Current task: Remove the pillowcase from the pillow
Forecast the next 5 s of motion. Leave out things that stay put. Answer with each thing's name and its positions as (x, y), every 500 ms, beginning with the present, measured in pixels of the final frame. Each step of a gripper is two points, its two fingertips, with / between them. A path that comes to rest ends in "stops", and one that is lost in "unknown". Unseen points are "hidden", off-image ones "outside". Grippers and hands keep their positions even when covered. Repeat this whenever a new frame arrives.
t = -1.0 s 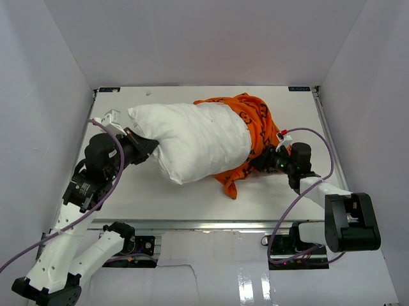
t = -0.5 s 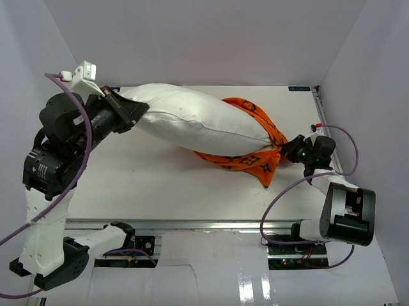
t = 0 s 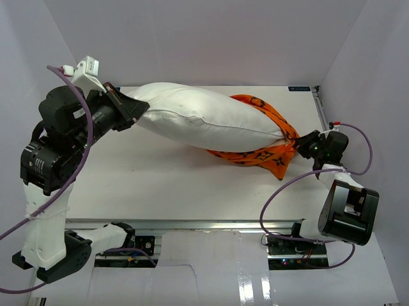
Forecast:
white pillow: (203, 119) (203, 122) (204, 137) (209, 140) (220, 138) (194, 161) (194, 159) (185, 152) (155, 144) (160, 140) (139, 136)
orange patterned pillowcase: (260, 136) (262, 138) (270, 138) (274, 135) (280, 131) (267, 132) (267, 133) (263, 134) (262, 140) (276, 142) (274, 142)
robot's left gripper: (144, 102)/(144, 102) (143, 102)/(143, 102) (125, 109)/(125, 109) (137, 124)/(137, 124) (127, 111)/(140, 105) (144, 113)/(166, 109) (179, 153)/(198, 156) (165, 136)/(165, 136) (136, 111)/(136, 111) (151, 114)/(151, 114) (124, 117)/(124, 117)
robot's right gripper: (291, 141)/(291, 141) (291, 145)/(291, 145) (299, 147)/(299, 147) (305, 139)/(305, 139) (303, 138)/(303, 138) (287, 148)/(287, 148) (281, 150)/(281, 150) (281, 150)/(281, 150) (292, 149)/(292, 149) (313, 150)/(313, 150) (314, 153)/(314, 153)

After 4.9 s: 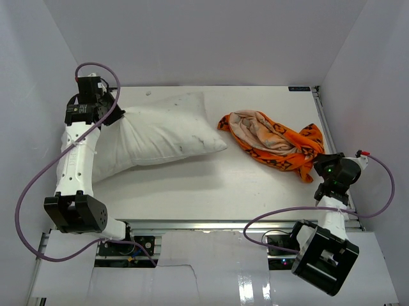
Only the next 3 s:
white pillow: (137, 136) (145, 137) (144, 137) (148, 138) stops
robot's left gripper: (123, 115)/(123, 115) (134, 122)/(134, 122) (133, 122)/(133, 122) (137, 115)/(145, 104) (168, 118)/(184, 115) (180, 156)/(195, 160) (182, 167)/(196, 173)
robot's right gripper: (317, 154)/(317, 154) (301, 153)/(301, 153) (293, 151)/(295, 153) (276, 140)/(290, 145) (241, 138)/(256, 137) (230, 165)/(246, 159) (241, 170)/(259, 165)

